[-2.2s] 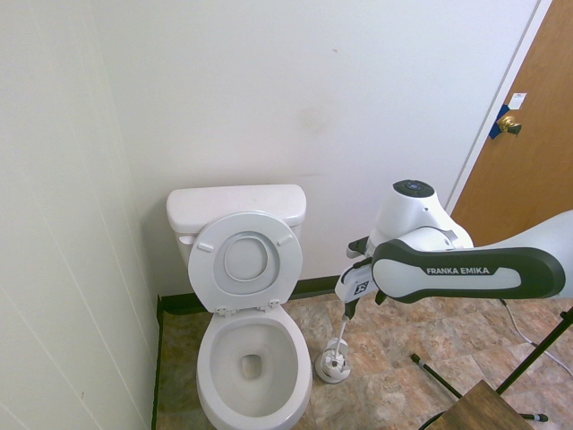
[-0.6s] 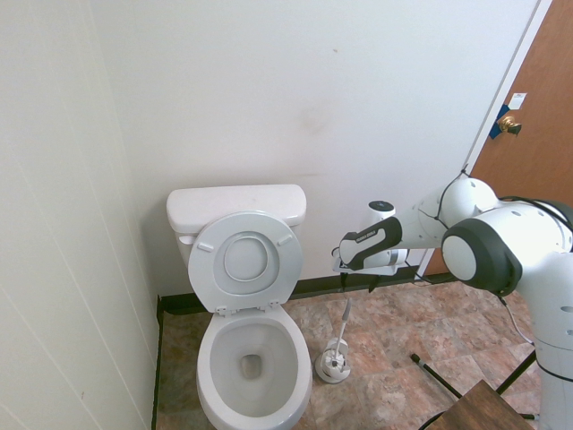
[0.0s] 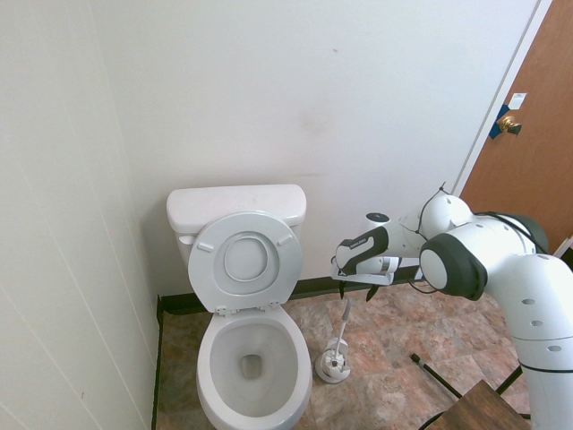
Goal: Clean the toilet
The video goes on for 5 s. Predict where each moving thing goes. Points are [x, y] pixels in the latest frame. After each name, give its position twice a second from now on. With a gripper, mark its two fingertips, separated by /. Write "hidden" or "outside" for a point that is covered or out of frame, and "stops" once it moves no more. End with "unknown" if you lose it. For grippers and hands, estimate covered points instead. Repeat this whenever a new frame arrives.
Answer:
white toilet brush: [340, 338] [340, 338] [340, 338] [340, 338] [340, 338] [340, 338] [344, 340] [350, 340] [360, 337] [376, 319] [357, 306]
robot gripper: [342, 299]/[367, 301] [337, 304]/[360, 307] [336, 305]/[359, 309] [336, 310]/[360, 313] [339, 311]/[354, 313] [343, 311]/[350, 313] [350, 315]/[356, 315] [357, 319]/[363, 319] [368, 317]/[375, 317] [385, 296]/[392, 296] [364, 284]/[372, 284]

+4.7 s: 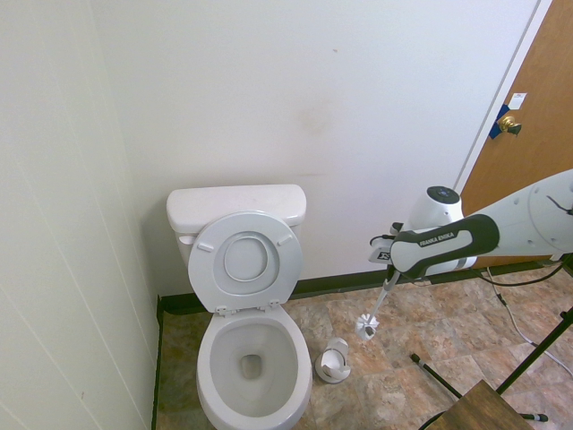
white toilet brush: [377, 307] [342, 307] [321, 326] [292, 328] [263, 329] [236, 331] [232, 340] [227, 350] [244, 358] [267, 351] [269, 338]
robot gripper: [386, 283]/[393, 284] [346, 285]/[354, 286] [324, 302]/[333, 302] [292, 304]/[300, 303] [260, 306]/[268, 305] [230, 308]/[237, 307] [225, 317]/[232, 317] [218, 329]/[225, 327] [234, 337]/[241, 335] [258, 322]/[264, 321] [260, 299]/[267, 298]

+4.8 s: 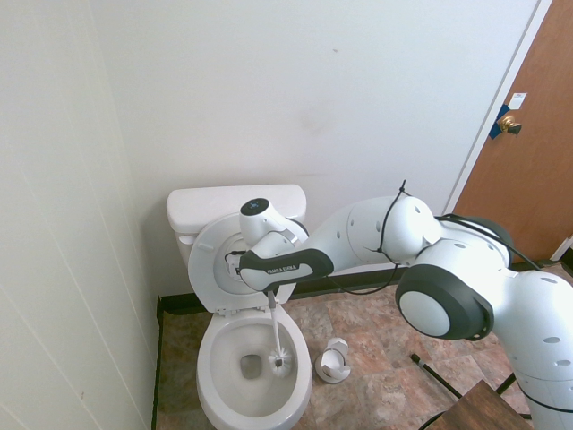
white toilet brush: [277, 338] [258, 338] [239, 338] [233, 331] [281, 299] [328, 267] [350, 291] [354, 309] [353, 319] [353, 330] [347, 335]
robot gripper: [268, 298]/[275, 297] [248, 301]/[255, 299] [229, 303]/[236, 301] [223, 297]/[231, 296] [274, 262]/[282, 261] [326, 226]/[334, 226] [354, 253]/[361, 253] [360, 273]/[367, 273] [360, 285]/[367, 285] [361, 297]/[367, 297] [355, 303]/[361, 303]

